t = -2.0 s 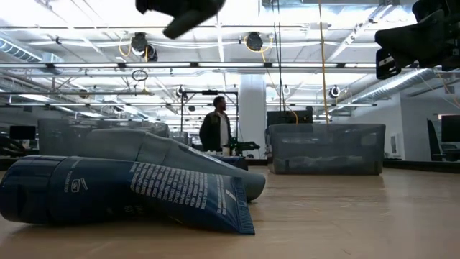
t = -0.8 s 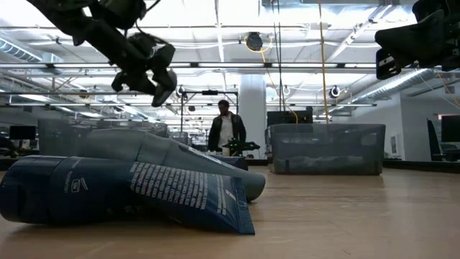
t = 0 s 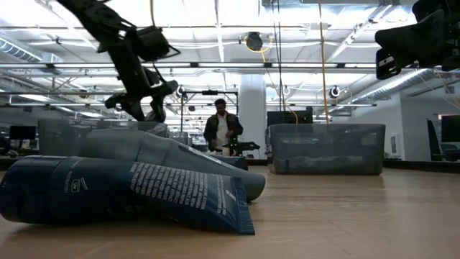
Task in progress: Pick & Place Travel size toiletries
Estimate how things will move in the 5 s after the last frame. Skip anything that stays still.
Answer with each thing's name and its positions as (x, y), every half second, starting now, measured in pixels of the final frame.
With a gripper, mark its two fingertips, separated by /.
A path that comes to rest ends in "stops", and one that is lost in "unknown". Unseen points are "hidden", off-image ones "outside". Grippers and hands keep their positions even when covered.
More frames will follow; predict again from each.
robot's left gripper: (150, 127)/(164, 124) (159, 143)/(173, 142) (160, 144)/(173, 142) (160, 143)/(178, 141) (188, 116)/(202, 107) (208, 52)/(216, 33) (209, 69)/(209, 38) (173, 142)/(163, 128) (182, 141)/(177, 132) (191, 135)/(187, 120) (158, 182)/(150, 185)

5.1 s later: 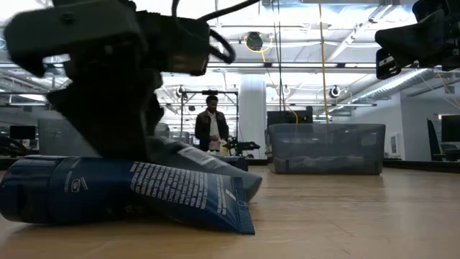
gray bottle with barcode: (178, 168) (203, 170) (203, 171) (203, 171) (210, 167) (213, 153) (188, 113) (162, 74) (143, 64) (146, 85) (156, 101)
robot's left gripper: (162, 181)/(156, 186) (214, 160)/(206, 159) (215, 191)/(201, 203) (224, 188)/(213, 198) (223, 188)/(218, 195) (239, 174)/(237, 178) (239, 54)/(237, 32) (189, 11)/outside (158, 72)/(163, 61) (157, 89)/(167, 79) (165, 103)/(178, 98)

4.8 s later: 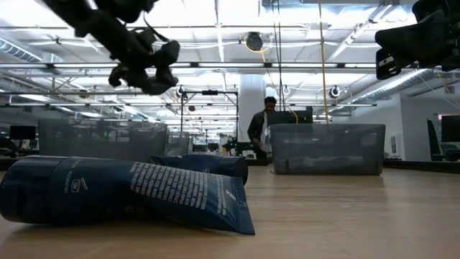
gray bottle with barcode: (158, 85) (154, 125) (156, 140) (156, 146) hidden hidden hidden hidden hidden hidden hidden
robot's left gripper: (163, 90)/(176, 86) (162, 130)/(176, 127) (160, 140)/(177, 137) (178, 131)/(194, 127) (208, 98)/(219, 86) (228, 72)/(228, 49) (229, 5)/outside outside (136, 14)/(136, 14) (125, 18)/(124, 16) outside

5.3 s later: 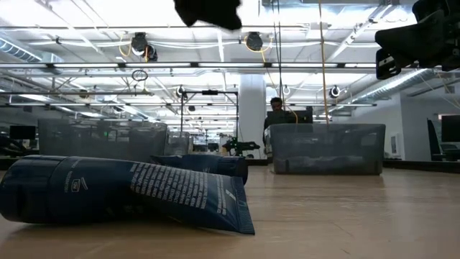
dark blue squeeze tube: (201, 170) (201, 170) (201, 170) (195, 169) (195, 169) (194, 166) (194, 166) (194, 166) (198, 160) (203, 76) (180, 27)
robot's left gripper: (242, 27)/(239, 9) (213, 127)/(205, 129) (209, 151)/(200, 159) (209, 174)/(198, 186) (209, 175)/(199, 185) (204, 180)/(202, 182) (204, 180)/(202, 182) (204, 180)/(202, 182) (211, 167)/(210, 168) (231, 39)/(231, 36) (201, 26)/(200, 24)

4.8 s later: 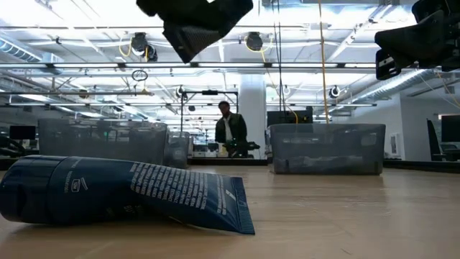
dark blue squeeze tube: (206, 26) (150, 25) (111, 47) (96, 85) (95, 124) (109, 134) (110, 140) (111, 147) (111, 153) stops
robot's left gripper: (224, 25)/(224, 24) (162, 25)/(162, 24) (120, 51)/(120, 51) (110, 87)/(110, 87) (106, 130)/(106, 129) (118, 141)/(118, 141) (118, 141)/(119, 141) (118, 141)/(119, 141) (117, 141)/(119, 141) (154, 92)/(155, 85) outside

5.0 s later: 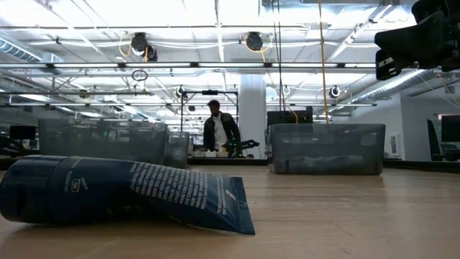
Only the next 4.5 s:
dark blue squeeze tube with white text: (124, 194) (124, 194) (124, 194) (124, 194) (142, 189) (175, 181) (202, 153) (206, 79) (176, 39) (134, 68)
robot's left gripper: outside (143, 114)/(132, 106) (124, 116)/(110, 103) (155, 125)/(119, 82) (157, 202)/(131, 212) (183, 198)/(178, 201) (206, 189)/(205, 189) (221, 76)/(221, 75) (187, 30)/(188, 29) (123, 102)/(124, 102)

